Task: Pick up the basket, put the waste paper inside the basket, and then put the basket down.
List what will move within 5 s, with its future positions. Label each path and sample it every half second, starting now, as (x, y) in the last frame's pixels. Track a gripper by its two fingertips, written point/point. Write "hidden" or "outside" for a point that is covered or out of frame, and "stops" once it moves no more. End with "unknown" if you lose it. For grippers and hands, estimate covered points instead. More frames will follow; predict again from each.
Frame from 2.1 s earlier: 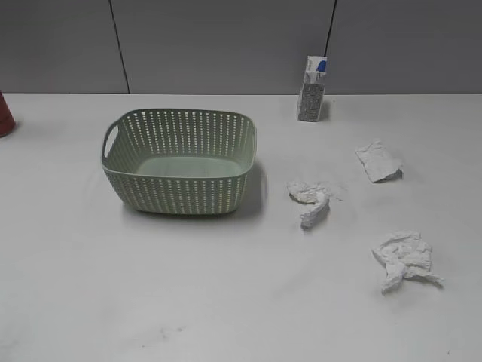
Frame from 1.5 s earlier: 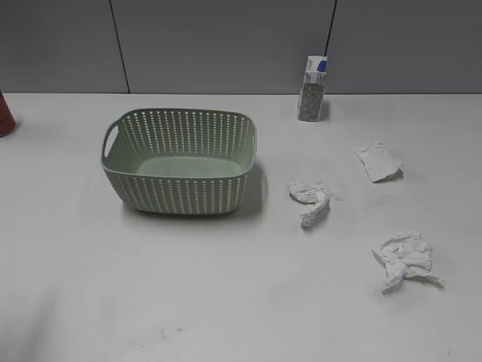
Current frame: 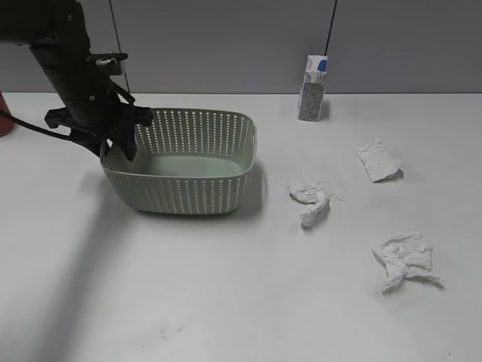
green perforated plastic basket: (179, 161) (162, 176) (144, 191) (131, 213) (120, 238) (112, 253) (113, 250) (113, 250) (113, 250) (127, 238) (145, 237)
twisted white tissue: (310, 201) (310, 201) (310, 201) (310, 201) (310, 201) (311, 201) (309, 191) (271, 188) (175, 243) (158, 250) (167, 253)
robot's left gripper: (110, 156)/(132, 157) (118, 161)/(118, 161) (86, 175)/(86, 175) (41, 247)/(41, 247) (41, 250)/(42, 250) (42, 249)/(42, 249) (44, 245)/(44, 245) (44, 245)/(44, 245) (44, 245)/(44, 245) (44, 245)/(44, 245) (82, 230)/(82, 230)
robot's right gripper: outside outside outside (161, 15)/outside (429, 184)/(473, 176) (302, 181)/(336, 172) (304, 200)/(324, 194) (269, 137)/(271, 137) (147, 198)/(175, 179) (307, 140)/(346, 125) (375, 252)/(413, 241)

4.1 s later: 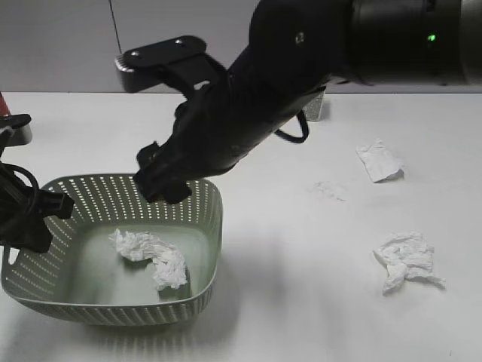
green perforated plastic basket: (113, 250) (132, 235) (149, 244) (149, 249) (151, 248) (152, 247) (153, 247) (152, 249) (153, 247) (155, 243) (158, 237)
twisted white tissue: (152, 256) (160, 248) (170, 260) (170, 264) (169, 264) (167, 265) (166, 264) (166, 266) (167, 265) (169, 261) (168, 255)
large crumpled white tissue: (406, 259) (406, 259) hidden (349, 192) (266, 237) (206, 270) (203, 272) (202, 274) (204, 273) (206, 269) (208, 265)
folded white tissue: (379, 161) (379, 161) (379, 161) hidden hidden (379, 161) (379, 161) (382, 162) (366, 116) (223, 128) (196, 203)
robot's left gripper: (44, 245)/(44, 245) (49, 236)/(49, 236) (83, 235)/(83, 235) (82, 238)/(83, 238) (84, 238)/(84, 238) (85, 237)/(85, 237) (85, 237)/(85, 237) (84, 240)/(84, 240) (85, 239)/(85, 239) (87, 236)/(88, 236) (88, 236)/(88, 236)
robot's right gripper: (146, 193)/(188, 166) (351, 176)/(391, 164) (373, 265)/(408, 255) (340, 197)/(343, 196) (203, 180)/(223, 169) (266, 118)/(309, 108) (368, 134)/(405, 130) (370, 164)/(383, 162) (370, 103)/(371, 102) (209, 145)/(218, 140) (212, 166)/(251, 141)

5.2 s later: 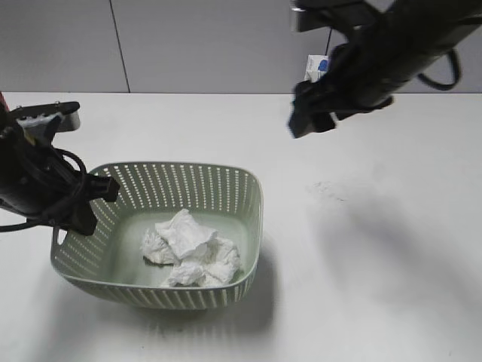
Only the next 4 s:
green perforated plastic basket: (159, 235) (202, 166) (212, 170) (211, 170) (206, 170) stops
twisted white tissue: (167, 253) (203, 184) (208, 183) (207, 183) (203, 183) stops
large crumpled white tissue: (209, 264) (240, 189) (242, 188) (241, 188) (237, 188) stops
folded white tissue: (185, 234) (220, 166) (227, 170) (226, 170) (222, 170) stops
robot's left gripper: (90, 228)/(91, 228) (137, 161)/(137, 161) (144, 164)/(165, 162) (97, 152)/(142, 148) outside/(12, 104) outside outside stops
robot's right gripper: (294, 130)/(333, 114) (463, 120)/outside outside outside outside stops

